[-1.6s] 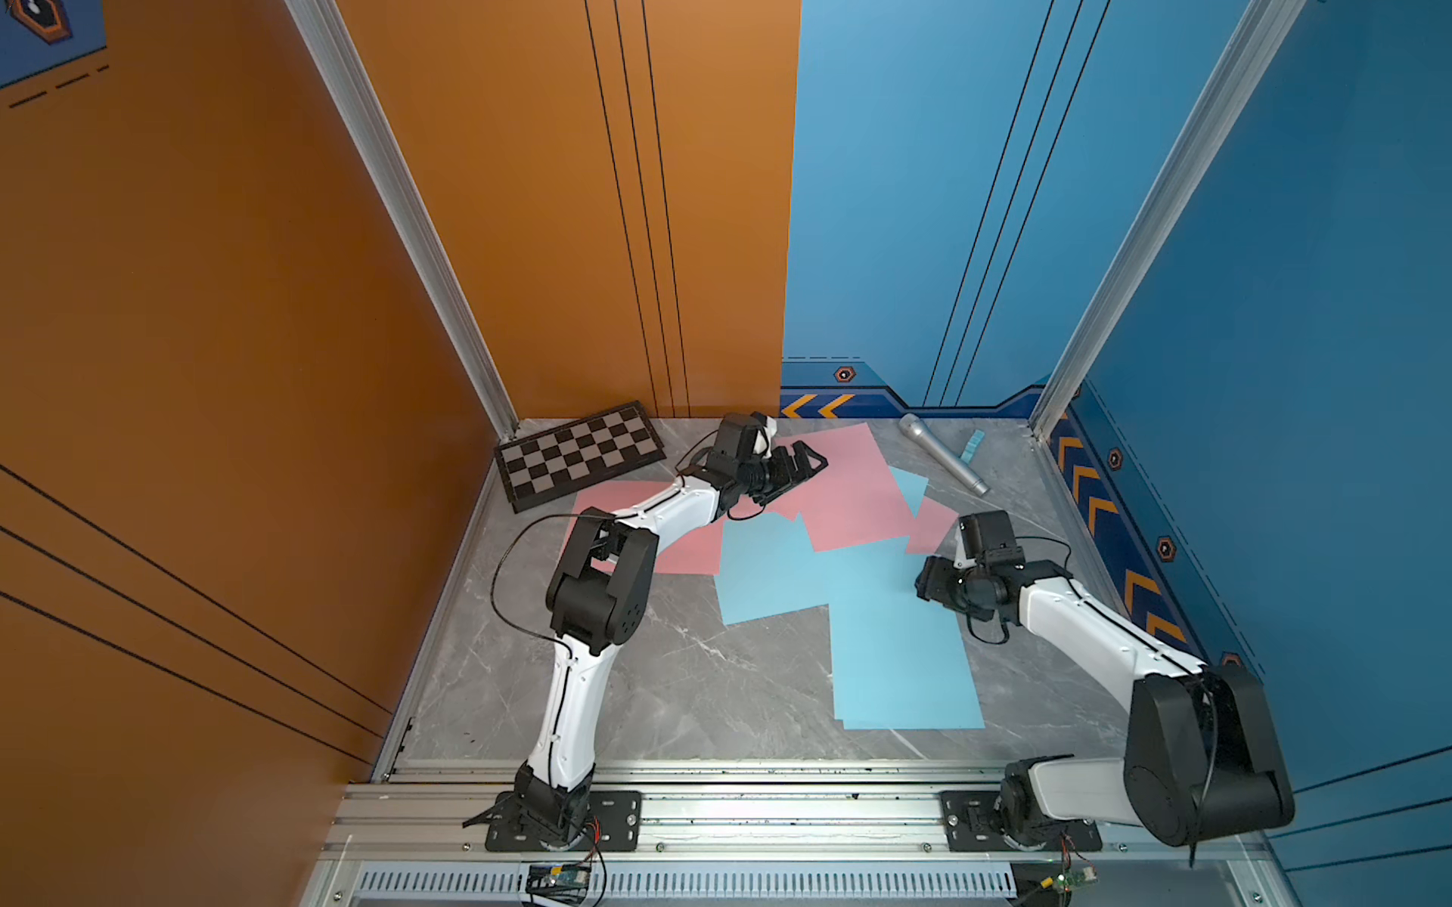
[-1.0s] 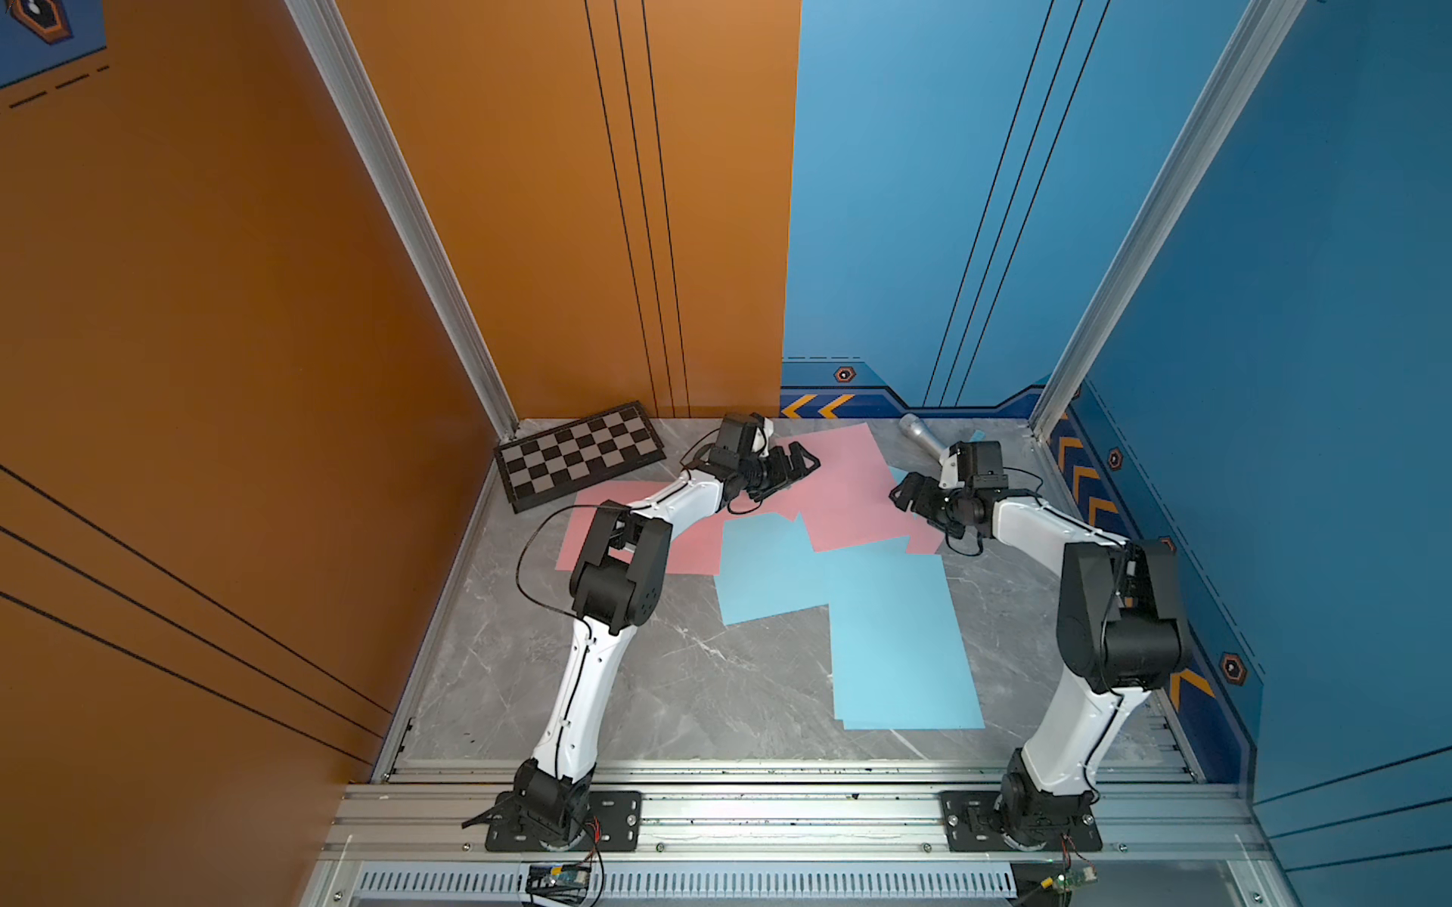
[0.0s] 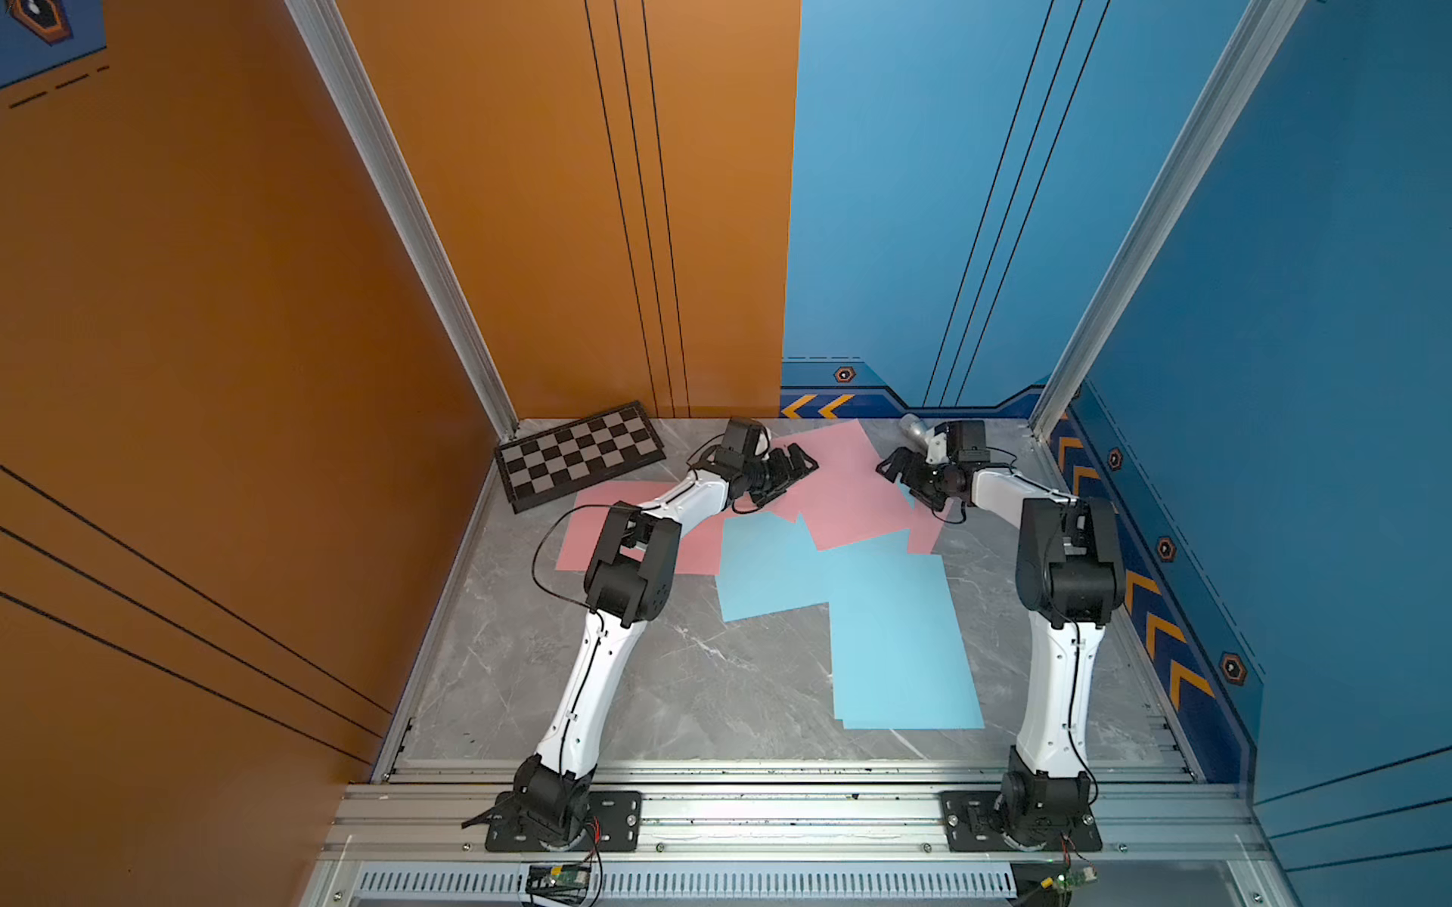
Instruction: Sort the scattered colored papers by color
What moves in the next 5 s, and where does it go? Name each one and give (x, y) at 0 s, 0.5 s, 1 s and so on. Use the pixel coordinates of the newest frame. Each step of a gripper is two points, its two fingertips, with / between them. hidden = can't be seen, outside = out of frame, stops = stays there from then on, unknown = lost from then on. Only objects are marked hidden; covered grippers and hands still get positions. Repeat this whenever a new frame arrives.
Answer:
blue paper sheet: (858, 517) (849, 517) (841, 517) (833, 517) stops
second pink paper sheet: (864, 510) (856, 509) (848, 509) (839, 508) stops
robot's left gripper: (785, 487)/(816, 465) (790, 486)/(818, 463) (779, 486)/(803, 469) (762, 477)/(790, 463) (763, 468)/(794, 453) (760, 478)/(790, 461) (757, 478)/(786, 461) (762, 474)/(790, 456) (773, 474)/(799, 453) stops
robot's right gripper: (878, 469)/(910, 490) (859, 472)/(887, 495) (860, 473)/(886, 495) (864, 481)/(883, 498) (864, 481)/(883, 498) (864, 481)/(883, 498) (864, 481)/(883, 498) (859, 481)/(878, 499) (853, 474)/(870, 495) (841, 482)/(856, 499) (844, 479)/(852, 490)

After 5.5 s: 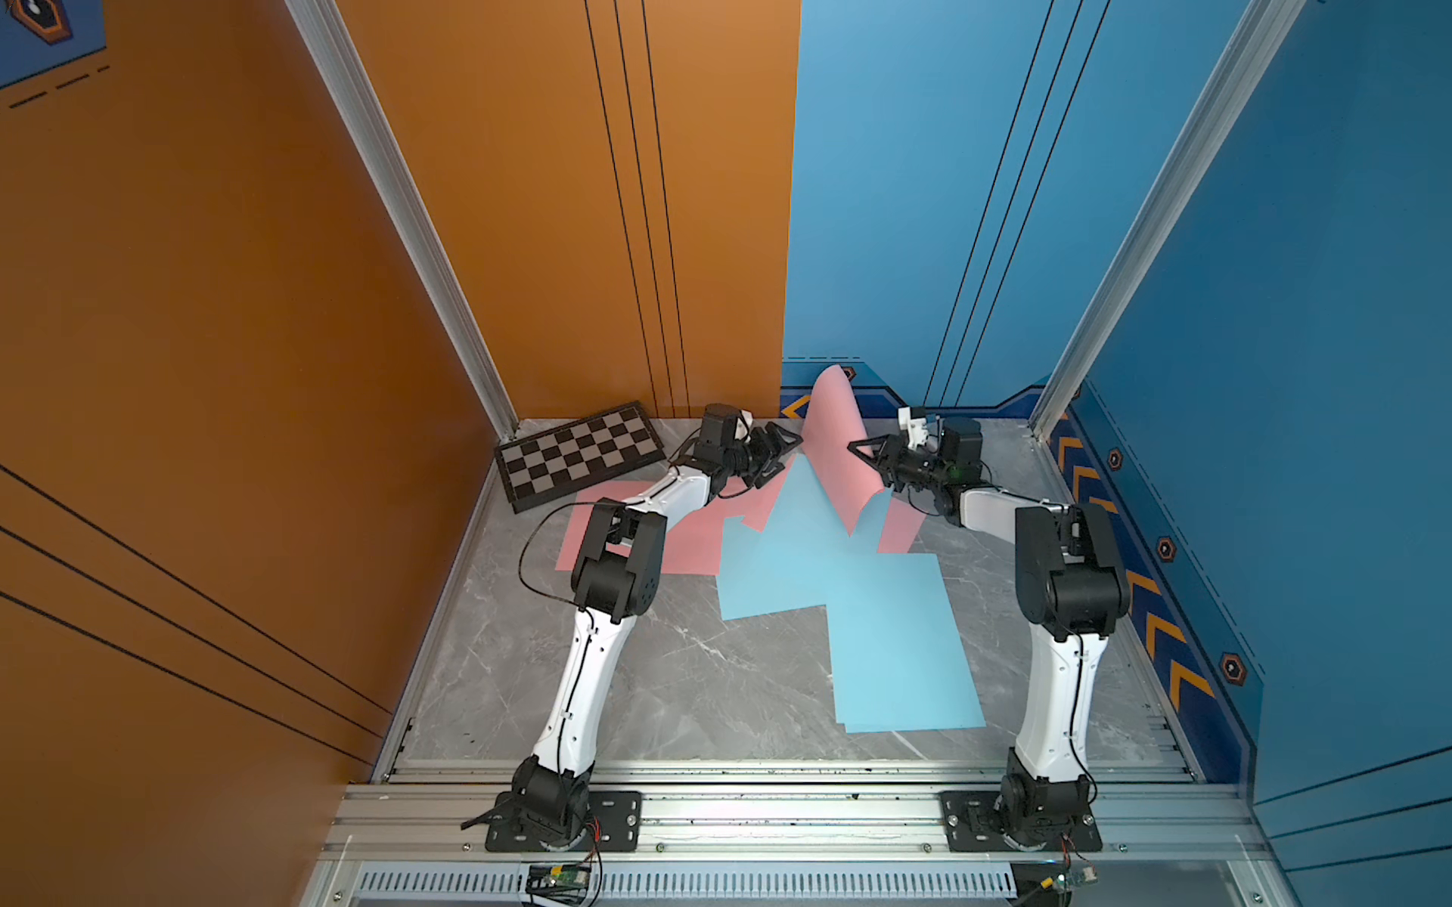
pink paper sheet: (839, 447) (869, 489) (912, 532) (930, 537) (927, 534) (923, 531) (916, 526) (910, 522) (897, 518) stops
blue paper sheet: (828, 517) (828, 517) (828, 517) (828, 517) (828, 517) (827, 517) (823, 516) (819, 515) (811, 513) (803, 511) (799, 508)
robot's left gripper: (784, 464)/(802, 438) (801, 461)/(812, 433) (808, 468)/(821, 440) (840, 476)/(868, 453) (858, 525)/(896, 508) (857, 525)/(896, 509) (857, 524)/(894, 506) (856, 515)/(888, 494) (842, 515)/(875, 498) (830, 512)/(866, 498) (830, 512)/(866, 497)
robot's right gripper: (850, 446)/(853, 455) (865, 406)/(868, 411) (901, 475)/(921, 495) (963, 511)/(995, 540) (971, 525)/(1001, 559) (944, 511)/(966, 543) (928, 510)/(941, 538) (914, 510)/(923, 538) (901, 508)/(911, 535) (885, 507)/(898, 533) (868, 500)/(879, 524)

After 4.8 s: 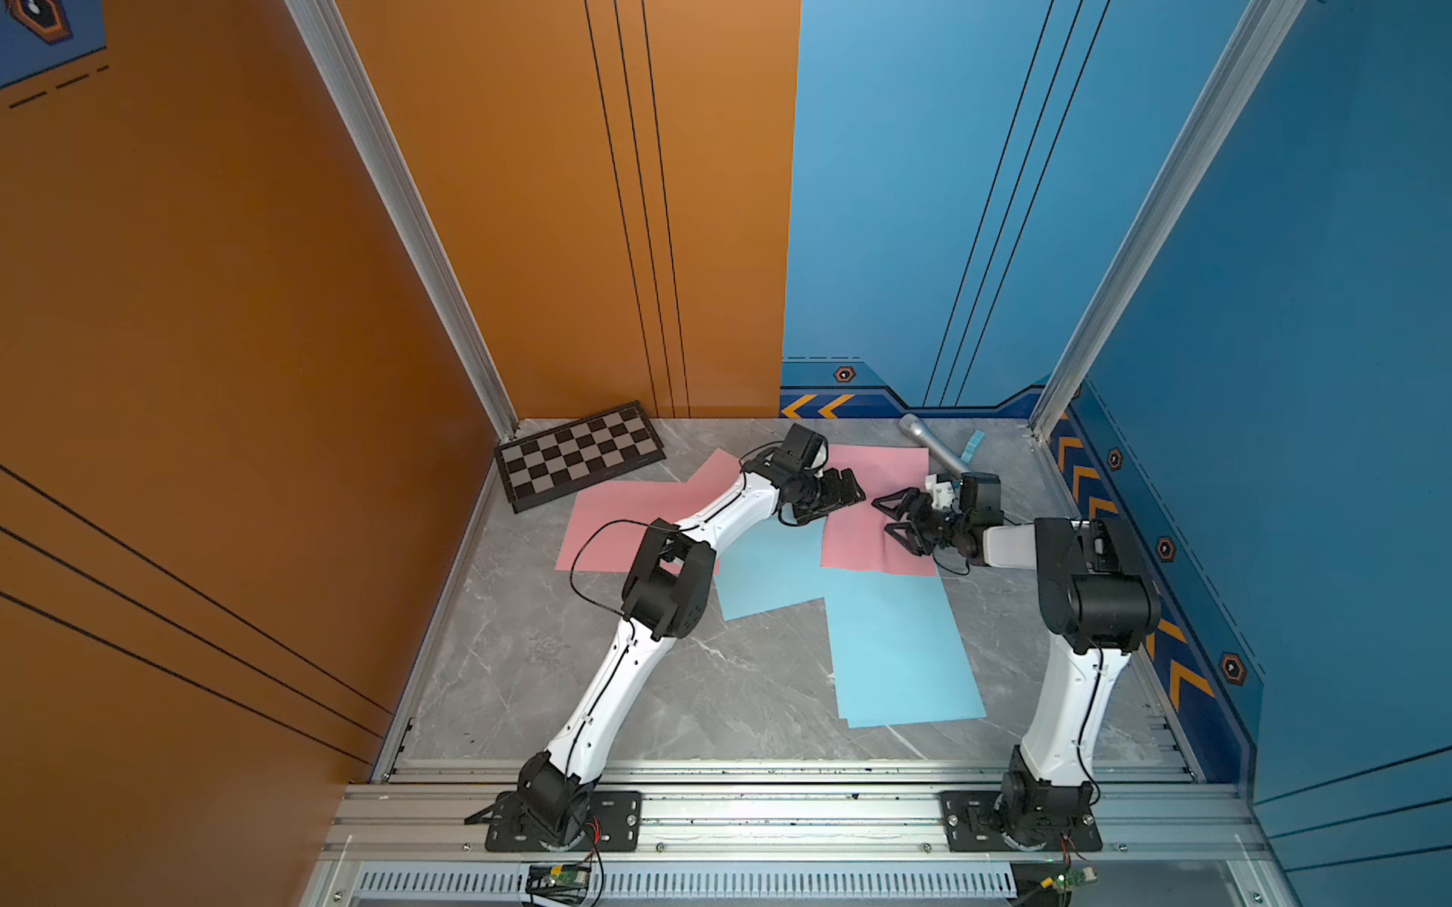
pink paper sheet: (876, 508) (913, 518) (936, 527) (936, 533) (926, 533) (920, 533) (906, 533) (884, 533) (869, 531) stops
robot's left gripper: (829, 512)/(866, 497) (827, 511)/(862, 495) (827, 510)/(863, 494) (834, 504)/(869, 487) (835, 505)/(869, 487) (840, 515)/(876, 497) (848, 526)/(886, 508) (848, 527)/(886, 508) (848, 524)/(886, 505) (823, 501)/(864, 486) (790, 524)/(832, 509)
robot's right gripper: (873, 504)/(886, 528) (873, 497)/(883, 524) (935, 490)/(958, 521) (974, 532)/(1006, 565) (924, 536)/(955, 566) (952, 514)/(989, 548) (959, 508)/(994, 542) (927, 493)/(954, 524) (911, 497)/(928, 528) (898, 501)/(919, 529) (893, 501)/(916, 528)

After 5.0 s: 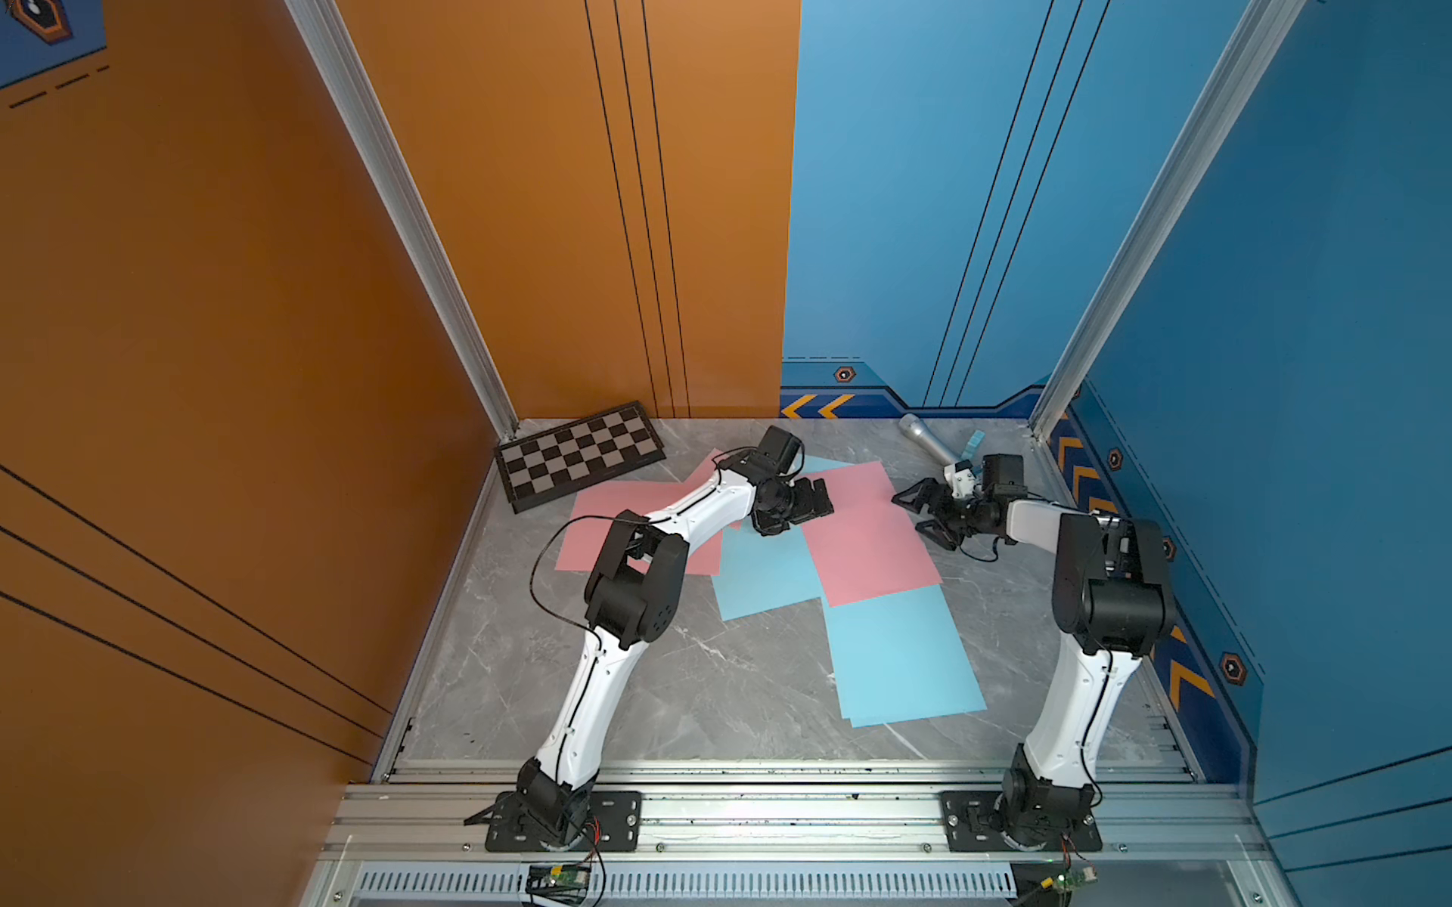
pink paper sheet: (864, 531) (851, 529) (844, 522) (846, 526) (869, 496) (887, 463) (902, 441) (898, 446) (895, 450) (888, 460) (881, 472)
robot's left gripper: (790, 524)/(832, 509) (795, 526)/(836, 510) (799, 525)/(840, 508) (803, 523)/(843, 506) (803, 499)/(843, 480) (827, 468)/(853, 446) (851, 427)/(856, 405) (863, 439)/(866, 417) (867, 442)/(870, 419) (865, 429)/(867, 414) (855, 440)/(856, 435)
robot's right gripper: (893, 501)/(916, 528) (883, 502)/(905, 529) (865, 504)/(881, 531) (856, 523)/(865, 537) (866, 499)/(871, 507) (877, 467)/(881, 471) (914, 440)/(914, 443) (911, 438)/(909, 441) (897, 446)/(895, 448) (894, 469)/(894, 472) (895, 478)/(897, 482)

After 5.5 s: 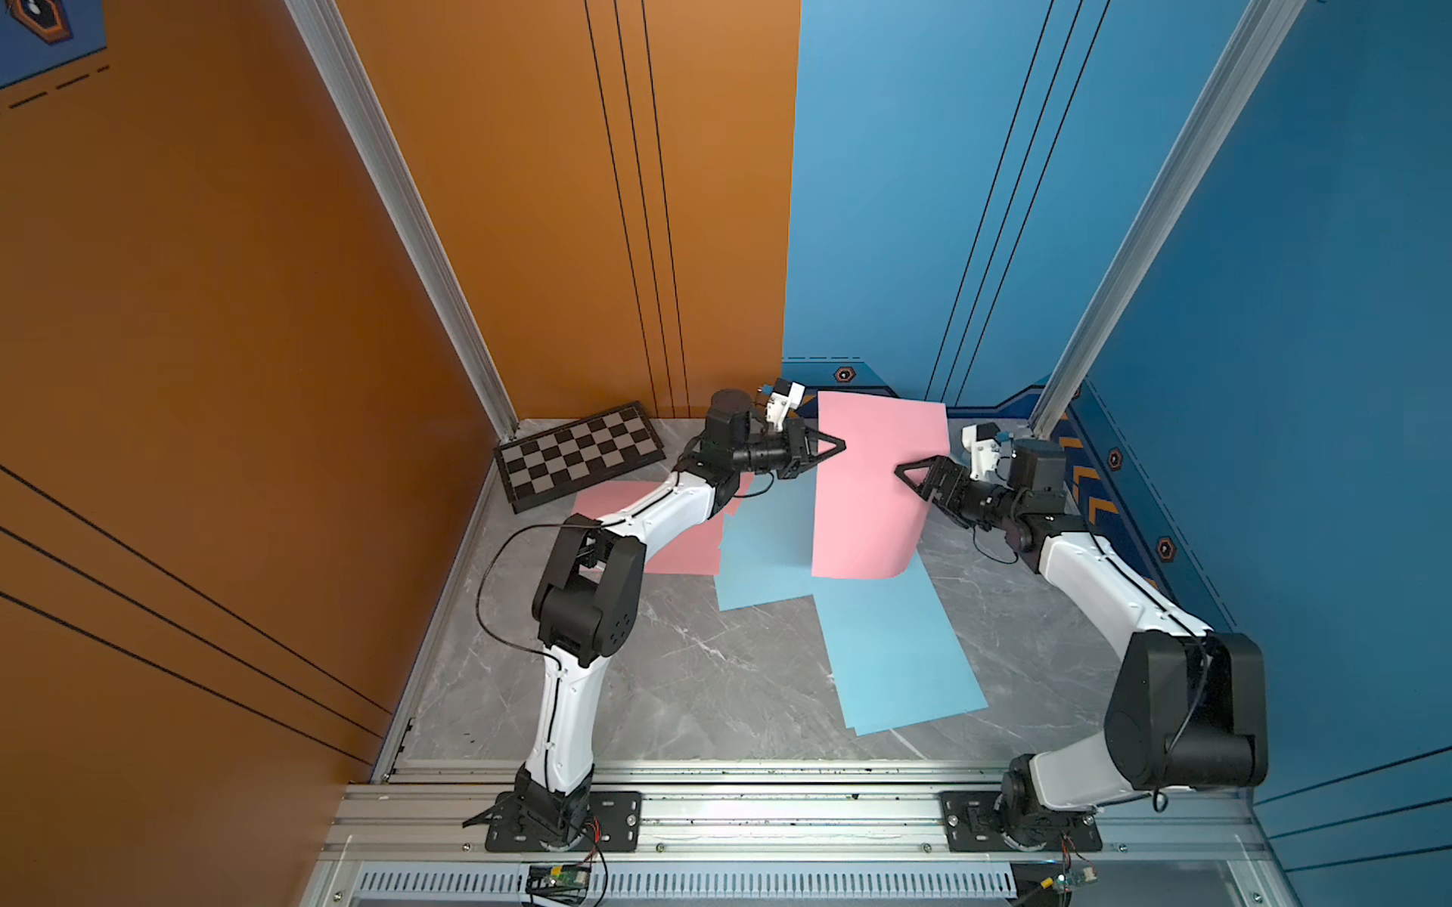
pink paper sheet: (874, 483) (813, 498) (798, 514) (809, 502) (835, 469) (832, 454) (826, 463) (795, 492) (700, 545) (684, 607) (680, 651)
robot's left gripper: (845, 445)/(845, 445) (815, 492)/(815, 492) (795, 494)/(796, 494) (794, 451)/(795, 451) (855, 429)/(855, 430) (825, 421)/(825, 421) (790, 420)/(791, 420) (657, 459)/(714, 452) (590, 472)/(654, 460) (581, 475)/(643, 457) (594, 481)/(653, 464)
robot's right gripper: (897, 470)/(925, 491) (907, 485)/(944, 509) (877, 498)/(896, 507) (877, 483)/(882, 485) (912, 437)/(899, 452) (883, 436)/(867, 446) (876, 443)/(874, 443) (809, 469)/(810, 469) (694, 569)/(695, 568) (711, 554)/(712, 554) (712, 624)/(714, 624)

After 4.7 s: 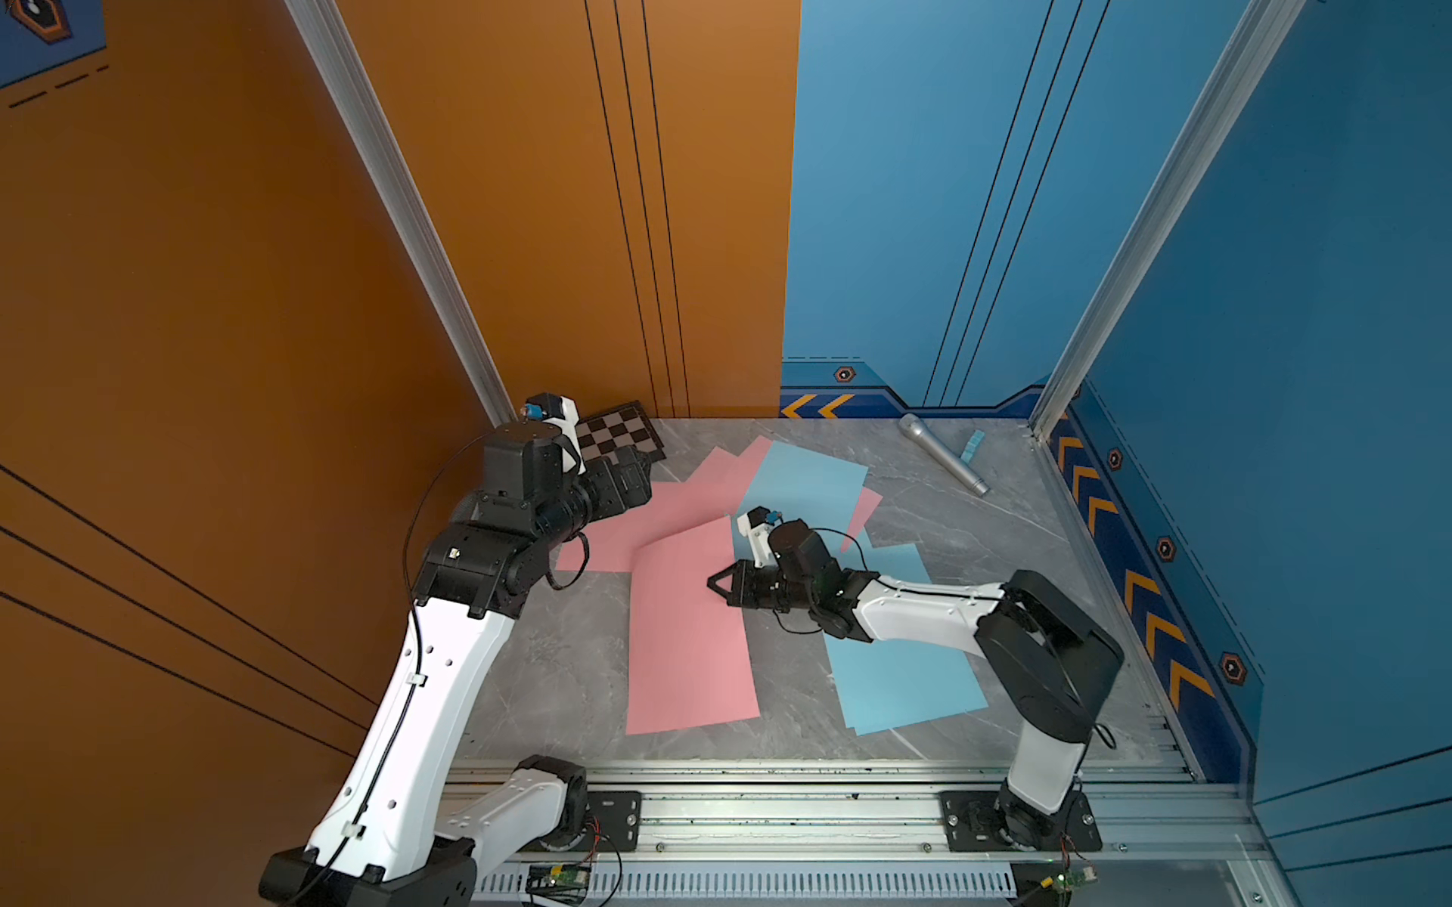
pink paper sheet: (687, 628) (676, 653) stops
blue paper sheet: (799, 508) (799, 508) (799, 508) (799, 508) (799, 508) (799, 508) (792, 505) (779, 501) (775, 500) (785, 493) (833, 467)
robot's left gripper: (587, 478)/(648, 459) (597, 484)/(656, 466) (601, 484)/(659, 466) (643, 488)/(701, 476) (732, 466)/(779, 463) (744, 469)/(784, 461) (746, 484)/(784, 472) (760, 488)/(794, 473) (762, 488)/(797, 473) (763, 486)/(797, 470) (763, 434)/(800, 421)
robot's right gripper: (709, 582)/(710, 582) (714, 616)/(716, 616) (707, 614)/(719, 617) (731, 571)/(768, 579) (831, 503)/(871, 525) (823, 497)/(857, 523) (817, 488)/(849, 515) (805, 476)/(831, 505) (804, 480)/(815, 501) (809, 479)/(810, 480) (836, 457)/(837, 457)

